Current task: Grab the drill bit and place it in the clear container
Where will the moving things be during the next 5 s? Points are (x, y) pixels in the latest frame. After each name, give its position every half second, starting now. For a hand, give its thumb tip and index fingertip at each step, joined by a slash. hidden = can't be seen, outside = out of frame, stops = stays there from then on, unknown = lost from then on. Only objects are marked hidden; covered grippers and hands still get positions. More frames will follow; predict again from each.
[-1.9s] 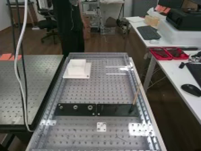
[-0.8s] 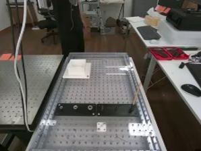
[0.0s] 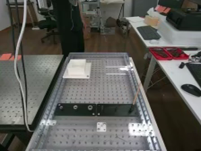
five-fingered robot hand: outside outside outside outside outside (98, 11)/(121, 11) (95, 33)/(120, 34) (91, 54)/(117, 56) (88, 71)/(109, 79) (97, 85)/(116, 95) (109, 94)/(122, 104)
human hand in black glove on the left: outside outside outside outside outside outside (84, 4)/(88, 6) (84, 6)/(89, 9) (85, 8)/(90, 12) (89, 12)/(94, 15) (91, 16)/(96, 19)
bare human hand on the right: (85, 25)/(85, 29) (85, 25)/(85, 29) (85, 26)/(85, 29) outside outside outside outside (83, 28)/(84, 31) (83, 28)/(84, 32) (85, 29)/(86, 33) (85, 31)/(87, 34)

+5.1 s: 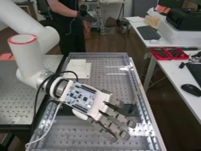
five-fingered robot hand: (111, 96)/(122, 105) (112, 95)/(123, 105) (114, 95)/(124, 104) (115, 97)/(124, 104) (116, 99)/(124, 105) (117, 100)/(125, 106) (118, 101)/(126, 106) stops
human hand in black glove on the left: (91, 16)/(96, 20) (92, 17)/(97, 21) (93, 18)/(97, 22) (93, 18)/(98, 22) (94, 19)/(98, 24) (94, 20)/(99, 24) (95, 20)/(100, 24) stops

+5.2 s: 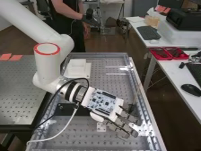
five-fingered robot hand: (119, 102)/(126, 106) (119, 102)/(125, 106) (119, 103)/(125, 106) (119, 103)/(124, 106) (119, 103)/(124, 105) (119, 103)/(123, 105) (120, 102)/(123, 105) (120, 102)/(124, 104) (122, 100)/(126, 103) (122, 95)/(126, 97) (120, 83)/(124, 85)
human hand in black glove on the left: (96, 21)/(100, 25) (96, 22)/(100, 25) (97, 22)/(100, 25) (97, 22)/(100, 25) (97, 22)/(100, 25) (97, 22)/(100, 25) (97, 22)/(100, 25) (98, 22)/(101, 25) (98, 21)/(101, 24) (98, 18)/(101, 21) (96, 11)/(99, 13)

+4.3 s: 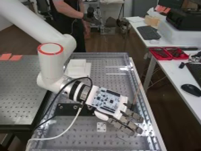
five-fingered robot hand: (123, 99)/(127, 102) (121, 88)/(125, 90) (119, 76)/(123, 78) (115, 64)/(118, 66) (111, 55)/(115, 57) (109, 49)/(113, 51) (110, 49)/(114, 51) (113, 51)/(116, 52) (115, 53)/(118, 55) (115, 58)/(118, 60) (115, 60)/(118, 61)
human hand in black glove on the left: (98, 21)/(101, 24) (97, 14)/(100, 16) (95, 6)/(98, 9) (94, 1)/(97, 3) (93, 1)/(96, 4) (94, 2)/(97, 5) (95, 4)/(98, 6) (96, 5)/(99, 8) (97, 7)/(100, 10) stops
bare human hand on the right: (86, 32)/(87, 36) (86, 32)/(88, 36) (87, 32)/(88, 35) (87, 30)/(89, 34) (87, 27)/(89, 31) (86, 25)/(89, 29) (87, 25)/(89, 29) (87, 26)/(90, 29) (88, 26)/(90, 30) (87, 28)/(89, 31) (87, 29)/(89, 32)

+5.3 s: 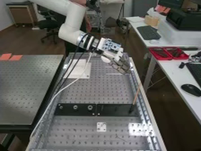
five-fingered robot hand: (115, 61)/(119, 62) (115, 60)/(123, 62) (114, 57)/(126, 60) (113, 49)/(126, 51) (110, 35)/(126, 37) (102, 28)/(120, 29) (94, 20)/(114, 21) (89, 16)/(110, 17) (86, 16)/(108, 18) (90, 21)/(112, 25) (96, 30)/(120, 35)
human hand in black glove on the left: (97, 8)/(100, 12) (97, 7)/(100, 11) (96, 5)/(100, 8) (95, 0)/(99, 2) outside outside outside outside outside outside outside
bare human hand on the right: (87, 29)/(89, 32) (87, 29)/(89, 33) (87, 29)/(89, 32) (88, 28)/(90, 31) outside outside outside outside (125, 30)/(131, 31) (132, 32)/(138, 32) (139, 36)/(146, 35)

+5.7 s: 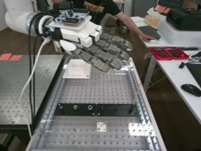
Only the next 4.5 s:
five-fingered robot hand: (106, 41)/(131, 49) (108, 41)/(133, 48) (109, 35)/(134, 41) (109, 30)/(134, 35) (109, 30)/(133, 35) (109, 30)/(133, 35) (108, 29)/(132, 33) (107, 27)/(131, 32) (106, 26)/(130, 30) (102, 22)/(127, 26)
bare human hand on the right: (149, 42)/(158, 40) (148, 39)/(154, 35) (144, 37)/(150, 33) (143, 36)/(149, 34) (143, 36)/(149, 34) (143, 36)/(149, 34) outside outside outside outside

